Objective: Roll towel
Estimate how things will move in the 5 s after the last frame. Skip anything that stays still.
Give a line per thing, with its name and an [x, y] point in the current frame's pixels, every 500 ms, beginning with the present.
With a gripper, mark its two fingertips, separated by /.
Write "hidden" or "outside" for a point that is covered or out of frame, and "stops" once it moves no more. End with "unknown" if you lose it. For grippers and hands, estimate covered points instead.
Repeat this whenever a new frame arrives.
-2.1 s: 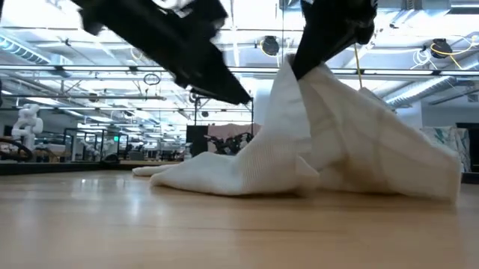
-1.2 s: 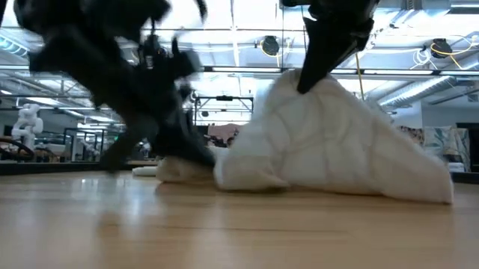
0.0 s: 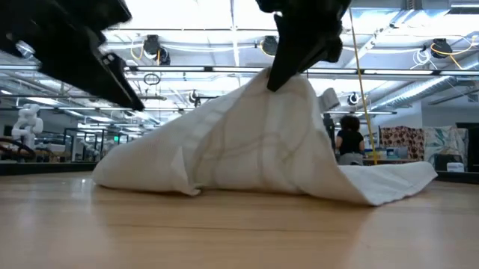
white plaid towel: [262, 149] [258, 151] [257, 155] [258, 159] [258, 159] [256, 156] [253, 152] [254, 150] [260, 153] [259, 151] [265, 150]
robot's left gripper: [145, 101]/[133, 96] [175, 128]/[172, 138] [209, 76]/[214, 84] [203, 71]/[202, 65] [209, 100]/[224, 90] [198, 114]/[224, 132] [157, 94]/[169, 117] [155, 91]/[163, 118] [193, 77]/[211, 72] [205, 112]/[239, 131] [165, 103]/[181, 119]
robot's right gripper: [272, 89]/[272, 89] [262, 94]/[262, 94] [272, 102]/[272, 102] [264, 115]/[264, 115] [258, 113]/[258, 113] [259, 113]/[259, 113] [278, 118]/[278, 118] [276, 95]/[276, 95] [264, 91]/[264, 91] [265, 90]/[265, 90] [289, 91]/[289, 91]

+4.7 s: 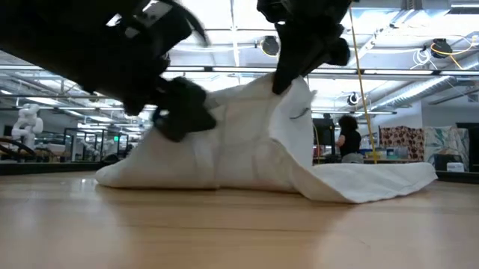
white plaid towel: [258, 149] [269, 151] [276, 151] [281, 152] [284, 157] [286, 162] [286, 167] [276, 173] [266, 176] [251, 177] [232, 181]
robot's left gripper: [189, 98]/[216, 116] [150, 102]/[162, 120] [135, 105]/[137, 123] [127, 112]/[124, 124] [121, 150]/[113, 164] [132, 187]/[129, 191] [67, 159]/[67, 159] [85, 125]/[83, 125] [47, 204]/[46, 204] outside outside
robot's right gripper: [278, 92]/[278, 92] [295, 90]/[295, 90] [305, 86]/[305, 86] [292, 76]/[292, 76] [301, 77]/[301, 77] [307, 80]/[307, 80] [347, 50]/[340, 72] [383, 69]/[375, 77] [301, 130]/[301, 129] [294, 172]/[294, 172] [314, 175]/[315, 174]

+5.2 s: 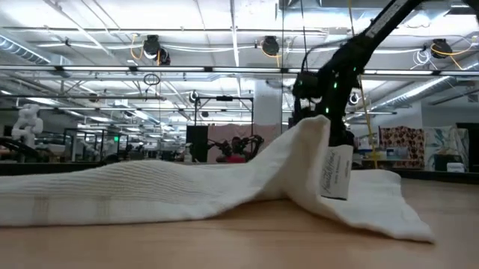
white plaid towel: [225, 183] [225, 183] [225, 183] [225, 183] [225, 183] [225, 183] [225, 183] [226, 175] [228, 155] [225, 145] [221, 137]
robot's left gripper: outside [79, 58]/[70, 49] [172, 88]/[174, 89] [161, 105]/[166, 109] [156, 123]/[161, 126] [149, 154]/[160, 153] [159, 171]/[172, 170] [167, 160]/[168, 160] [187, 60]/[187, 60] [173, 64]/[173, 64] [168, 43]/[169, 43]
robot's right gripper: [311, 164]/[311, 164] [323, 128]/[323, 128] [320, 146]/[322, 147] [315, 165]/[322, 166] [319, 173]/[323, 173] [319, 173]/[319, 173] [319, 173]/[319, 173] [317, 161]/[317, 161] [308, 90]/[309, 90] [305, 81]/[305, 82] [295, 46]/[295, 46]

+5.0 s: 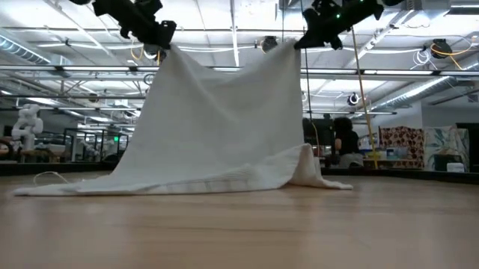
white plaid towel: [221, 137] [228, 112] [226, 111] [218, 138] [207, 152] [198, 155] [198, 156] [198, 158] [207, 164] [213, 167] [213, 167]
robot's left gripper: [168, 43]/[169, 43] [175, 8]/[175, 8] [168, 12]/[168, 12] [166, 59]/[166, 59] [175, 79]/[175, 79] [179, 78]/[179, 78] [180, 78]/[181, 78] [181, 78]/[181, 78] [181, 78]/[181, 78] [185, 80]/[185, 80] [185, 83]/[185, 83]
robot's right gripper: [295, 46]/[295, 46] outside outside [285, 79]/[285, 79] [293, 106]/[295, 106] [313, 108]/[316, 114] [301, 167]/[302, 167] [331, 196]/[331, 196] [404, 198]/[404, 198] [323, 111]/[323, 111] [296, 136]/[296, 136]

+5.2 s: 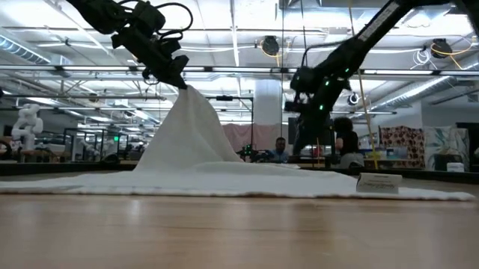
white plaid towel: [213, 167] [213, 167] [213, 167] [213, 167] [217, 164] [225, 157] [232, 148] [235, 146] [238, 142] [241, 139] [242, 120]
robot's left gripper: [185, 84]/[185, 84] [184, 85]/[184, 85] [184, 85]/[184, 85] [184, 86]/[184, 86] [184, 85]/[184, 85] [175, 75]/[175, 75] [151, 67]/[151, 67] [129, 71]/[129, 71] [120, 73]/[120, 73] [121, 69]/[121, 69] [147, 23]/[147, 23]
robot's right gripper: [293, 152]/[293, 151] [296, 165]/[295, 162] [290, 165]/[289, 162] [294, 170]/[293, 168] [300, 158]/[300, 158] [323, 110]/[323, 110] [338, 85]/[338, 85] [357, 76]/[357, 76] [381, 67]/[381, 67] [394, 55]/[394, 55] outside

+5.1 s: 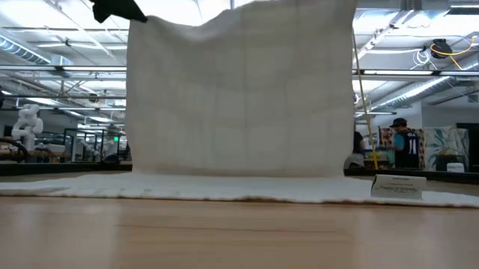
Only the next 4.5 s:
white plaid towel: [242, 117] [242, 114] [245, 134] [242, 138] [241, 138] [240, 137] [240, 134] [240, 129] stops
robot's left gripper: [147, 17]/[147, 17] [129, 23]/[129, 22] [115, 61]/[115, 61] [156, 46]/[156, 46] [170, 47]/[170, 47] [167, 46]/[167, 46] [156, 27]/[156, 27] [138, 38]/[138, 37] [127, 41]/[127, 41] [120, 49]/[120, 48]
robot's right gripper: outside outside [408, 15]/[408, 15] [342, 44]/[342, 44] [329, 51]/[329, 51] [336, 52]/[336, 52] [347, 29]/[347, 29] [362, 27]/[362, 27] [375, 15]/[375, 15] [380, 21]/[380, 21]

